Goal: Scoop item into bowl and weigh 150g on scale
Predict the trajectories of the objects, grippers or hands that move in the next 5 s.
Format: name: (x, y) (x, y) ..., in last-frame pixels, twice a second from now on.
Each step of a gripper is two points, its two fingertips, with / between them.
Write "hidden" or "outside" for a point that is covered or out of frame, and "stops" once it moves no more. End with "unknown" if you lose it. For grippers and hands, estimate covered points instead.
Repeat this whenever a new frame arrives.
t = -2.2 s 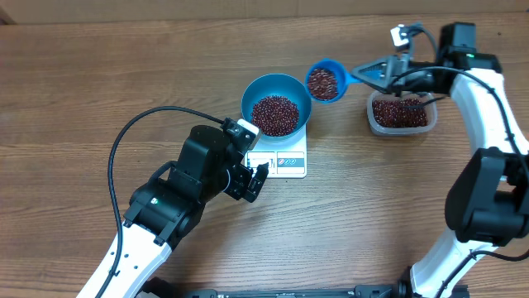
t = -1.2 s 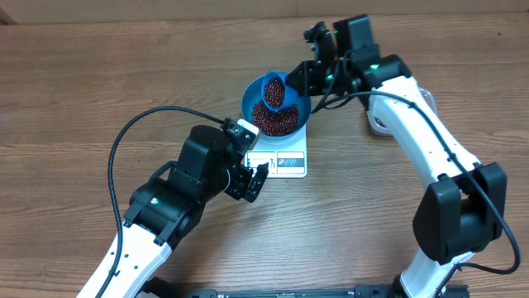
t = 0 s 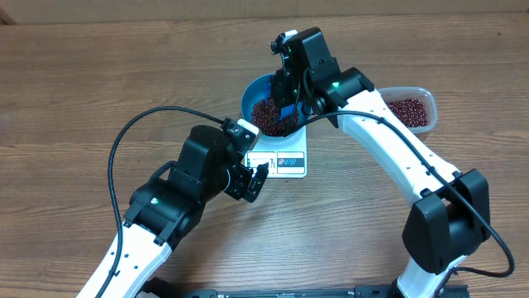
robot's right gripper: (278, 81)/(278, 81) (279, 78)/(279, 78) (281, 70)/(281, 70) (284, 71)/(284, 71) (281, 73)/(281, 73) (281, 75)/(281, 75) (282, 75)/(282, 75) (282, 76)/(282, 76) (284, 78)/(284, 78) stops

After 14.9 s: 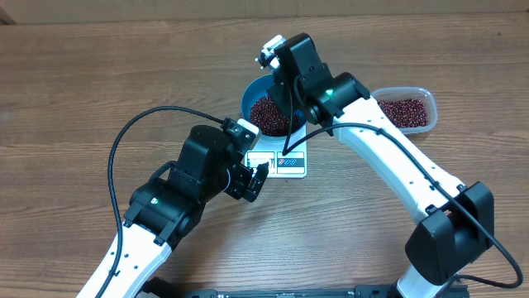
blue measuring scoop: (291, 103) (298, 94) (371, 85) (402, 91) (403, 102) (399, 109) (390, 109) (388, 108) (392, 108) (396, 108) (400, 108)
robot's right gripper: (284, 83)/(284, 83) (288, 67)/(288, 67) (380, 44)/(380, 44) (406, 64)/(406, 64) (399, 79)/(399, 79) (396, 84)/(396, 84) (383, 89)/(383, 89) (384, 89)/(384, 89) (395, 91)/(395, 91) (389, 91)/(389, 91) (408, 91)/(408, 91)

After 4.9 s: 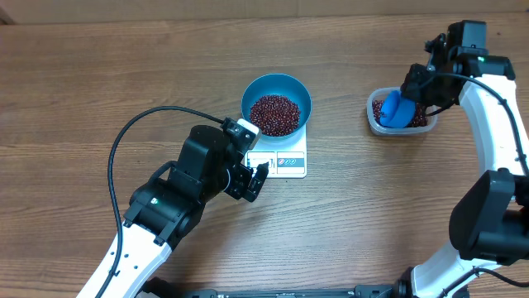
blue measuring scoop: (399, 108) (405, 102) (405, 90) (377, 87) (332, 91) (315, 87) (302, 82) stops
robot's right gripper: (406, 91)/(406, 91) (411, 89)/(411, 89) (424, 72)/(424, 72) (389, 71)/(389, 71) (336, 78)/(336, 78) (307, 78)/(307, 78) (303, 76)/(303, 76) (307, 74)/(307, 74) (300, 76)/(300, 76) stops

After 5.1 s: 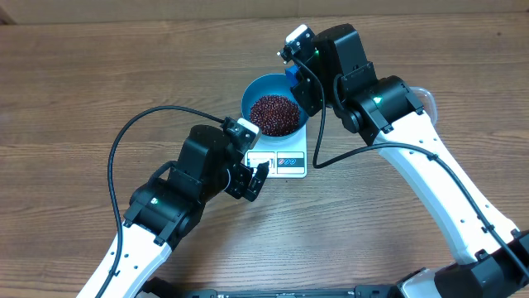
blue measuring scoop: (301, 81) (300, 80) (300, 79) (300, 78) (300, 78) (340, 82) (393, 92) (390, 105) (391, 104) (390, 106) (388, 108)
robot's right gripper: (301, 76)/(301, 76) (300, 74)/(300, 74) (299, 69)/(299, 69) (299, 72)/(299, 72) (300, 74)/(300, 74) (329, 63)/(329, 63) (399, 69)/(399, 69) (388, 86)/(388, 86) (388, 82)/(388, 82) (398, 87)/(398, 87) (386, 89)/(386, 89)

